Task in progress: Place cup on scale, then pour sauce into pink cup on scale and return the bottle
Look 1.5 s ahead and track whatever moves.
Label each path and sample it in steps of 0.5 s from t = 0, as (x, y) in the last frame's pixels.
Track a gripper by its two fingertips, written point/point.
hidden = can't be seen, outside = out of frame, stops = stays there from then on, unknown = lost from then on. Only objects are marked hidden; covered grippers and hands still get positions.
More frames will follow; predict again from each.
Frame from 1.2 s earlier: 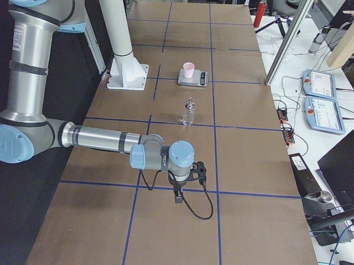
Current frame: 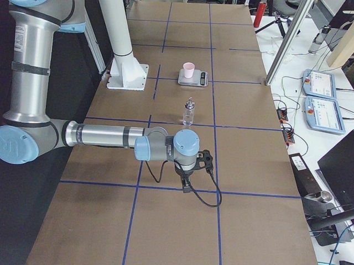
robot's right gripper: (182, 170)/(185, 189) (195, 173)/(199, 192) stops

